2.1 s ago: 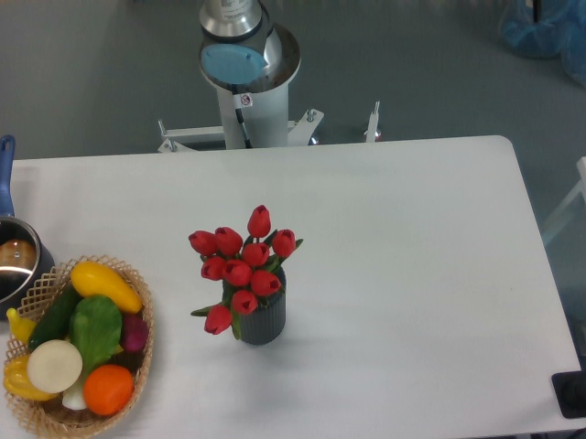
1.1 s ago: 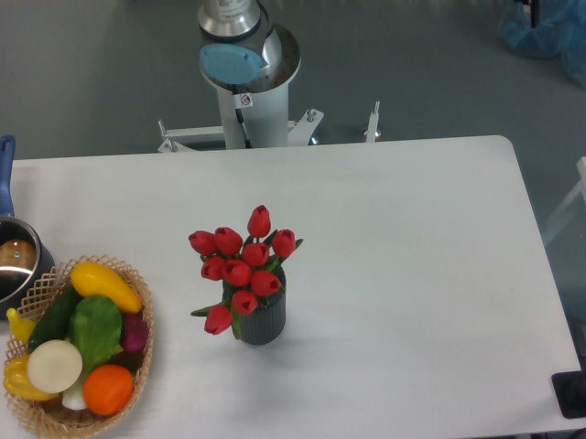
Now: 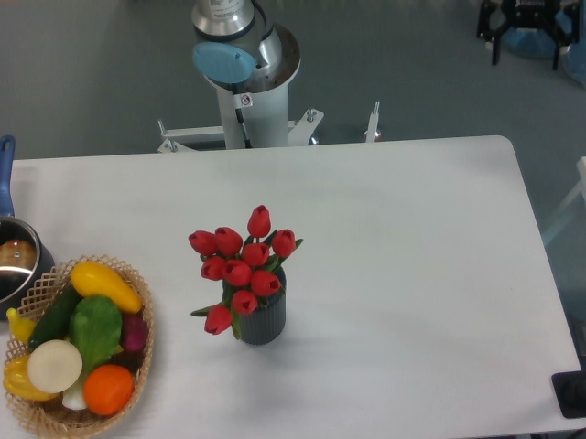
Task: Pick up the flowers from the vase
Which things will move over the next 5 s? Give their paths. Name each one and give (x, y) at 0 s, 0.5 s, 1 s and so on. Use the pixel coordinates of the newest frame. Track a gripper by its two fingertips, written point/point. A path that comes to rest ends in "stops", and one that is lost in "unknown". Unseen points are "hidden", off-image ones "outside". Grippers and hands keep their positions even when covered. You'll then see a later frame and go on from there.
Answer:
gripper: (555, 61)/(498, 58) (513, 112)/(459, 103) (480, 142)/(427, 128) (444, 173)/(393, 154) (424, 205)/(373, 181) (391, 230)/(344, 200) (365, 253)/(321, 221) (347, 260)/(305, 225) (317, 267)/(279, 229) (301, 274)/(265, 235) (281, 289)/(247, 248)

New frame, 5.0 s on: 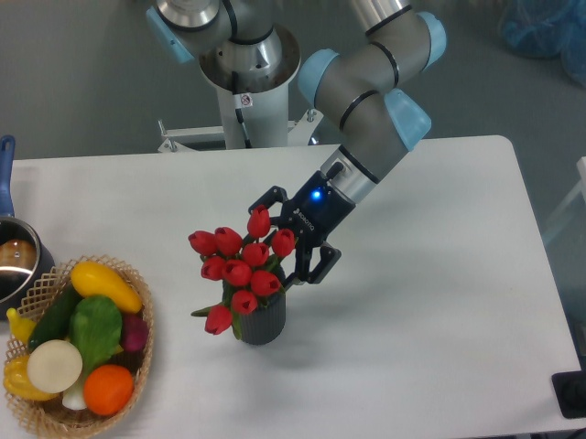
red tulip bouquet: (244, 269) (244, 269) (242, 268) (237, 267) (235, 268) (239, 273) (240, 266) (237, 251) (233, 231) (233, 209) (236, 185)
gripper: (281, 289)/(247, 248) (265, 291)/(231, 248) (260, 294)/(227, 250) (256, 295)/(225, 254) (249, 293)/(229, 266) (249, 294)/(235, 276) (252, 290)/(237, 271) (250, 275)/(232, 255) (242, 261)/(223, 241) (239, 244)/(220, 224) (242, 229)/(222, 208)

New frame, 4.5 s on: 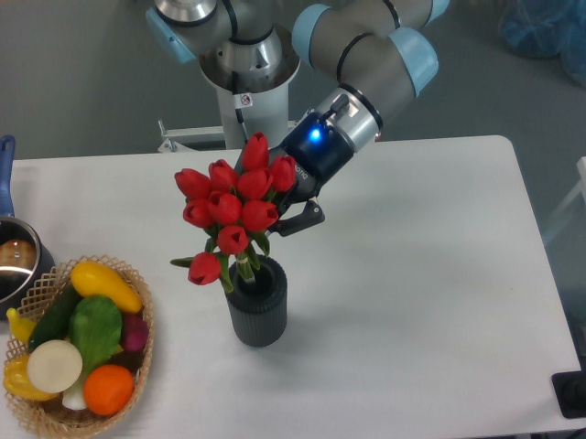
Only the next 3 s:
red tulip bouquet: (233, 209) (236, 185) (246, 162) (272, 142) (359, 127) (460, 119) (516, 122)
gripper: (239, 244)/(220, 224) (242, 229)/(222, 208) (245, 207)/(223, 186) (259, 184)/(235, 164) (357, 171)/(329, 156) (463, 153)/(432, 145) (521, 158)/(490, 153)

